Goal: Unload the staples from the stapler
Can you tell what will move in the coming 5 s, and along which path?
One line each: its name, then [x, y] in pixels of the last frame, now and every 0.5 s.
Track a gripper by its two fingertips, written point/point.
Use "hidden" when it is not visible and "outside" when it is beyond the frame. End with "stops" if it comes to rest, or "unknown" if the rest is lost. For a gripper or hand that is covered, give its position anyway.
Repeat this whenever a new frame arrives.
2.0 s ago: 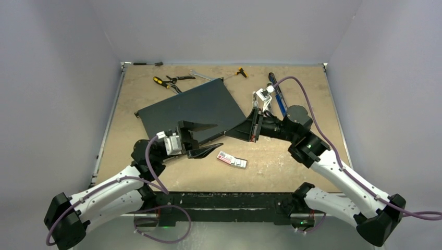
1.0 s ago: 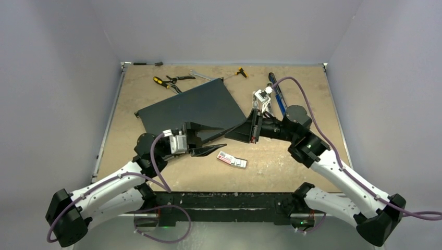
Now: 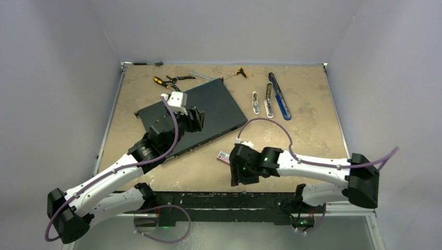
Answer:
small silver staple strip: [244, 191] hidden [243, 190] [243, 189] [243, 190] [243, 190] [242, 190] [239, 179] [237, 154] [236, 135] [231, 133]
robot's left gripper: [191, 109]/[205, 111] [184, 107]/[198, 108] [183, 106]/[196, 107] [184, 106]/[197, 107] [185, 106]/[198, 107] [185, 107]/[198, 108] [185, 107]/[198, 108] [186, 107]/[199, 108] [200, 106]/[211, 110] [212, 122]/[219, 131] [220, 129]/[226, 144]
robot's right gripper: [232, 184]/[243, 183] [239, 193]/[248, 192] [239, 189]/[246, 188] [239, 186]/[245, 186] [240, 188]/[246, 188] [242, 189]/[245, 189] [242, 188]/[244, 188] [237, 179]/[239, 179] [240, 144]/[242, 145] [237, 132]/[239, 132] [233, 126]/[235, 126]

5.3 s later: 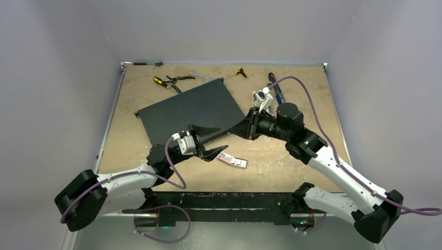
small silver staple strip: [228, 133] [226, 136] [225, 139] [225, 140] [216, 161] [203, 188] [203, 188] [203, 188] hidden hidden hidden
robot's left gripper: [222, 129]/[228, 145] [227, 130]/[231, 145] [229, 135]/[231, 145] [230, 136]/[231, 141] [232, 137]/[232, 139] [224, 130]/[226, 133] [192, 113]/[199, 113] [154, 115]/[161, 111] [147, 115]/[155, 111] stops
robot's right gripper: [229, 129]/[231, 129] [226, 135]/[227, 134] [226, 137]/[227, 136] [226, 137]/[227, 136] [229, 133]/[233, 130] [245, 120]/[254, 120] [234, 138]/[242, 137] [203, 190]/[211, 185] [198, 196]/[209, 190] [203, 195]/[211, 192] [201, 193]/[208, 191]

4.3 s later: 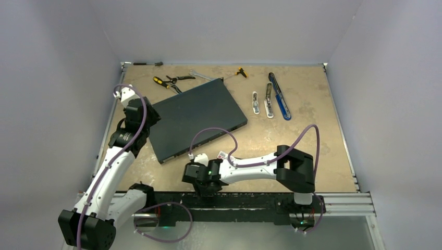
robot's right gripper: [202, 195]/[212, 191] [200, 193]/[208, 190] [203, 193]/[208, 191] [204, 192]/[207, 191] [212, 180]/[215, 180] [237, 167]/[239, 167] [237, 162]/[240, 160] [235, 160]/[238, 158] [232, 164]/[237, 161] [239, 154]/[244, 154] [235, 158]/[242, 158]

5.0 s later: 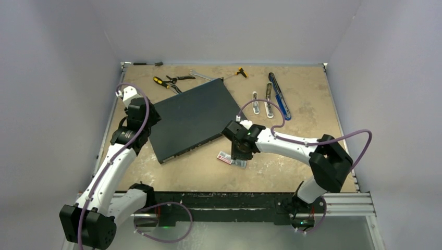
robot's right gripper: [235, 158]/[242, 158] [237, 160]/[242, 160] [237, 161]/[242, 161] [237, 162]/[241, 162] [238, 162]/[241, 162] [239, 160]/[241, 161] [242, 156]/[243, 156] [240, 159]/[242, 159] [220, 177]/[221, 176] [216, 182]/[219, 179] [214, 184]/[222, 174]

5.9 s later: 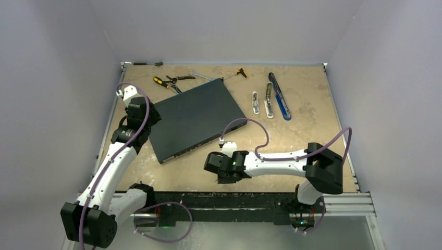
robot's right gripper: [222, 179]/[226, 179] [218, 179]/[221, 178] [221, 181]/[222, 180] [214, 175]/[219, 174] [207, 176]/[215, 168] [207, 176]/[211, 171] [208, 174]/[209, 173] [216, 168]/[217, 167] [241, 158]/[243, 158] [243, 160]/[245, 159] [244, 161]/[246, 161]

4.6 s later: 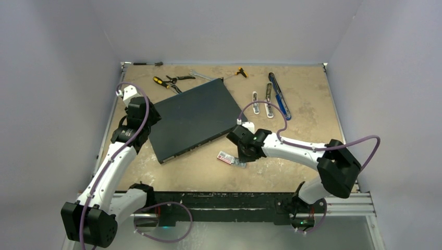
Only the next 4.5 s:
robot's left gripper: [147, 116]/[155, 112] [147, 116]/[155, 112] [147, 116]/[155, 112] [147, 116]/[155, 112] [147, 116]/[155, 112] [154, 114]/[162, 110] [170, 112]/[178, 110] [175, 114]/[183, 112] [177, 117]/[185, 115] [180, 119]/[187, 117]
robot's right gripper: [243, 160]/[245, 160] [244, 161]/[246, 161] [243, 161]/[245, 161] [243, 161]/[245, 161] [242, 160]/[245, 160] [239, 155]/[248, 155] [226, 136]/[242, 128] [234, 161]/[237, 141] [238, 170]/[238, 152] [241, 171]/[240, 154]

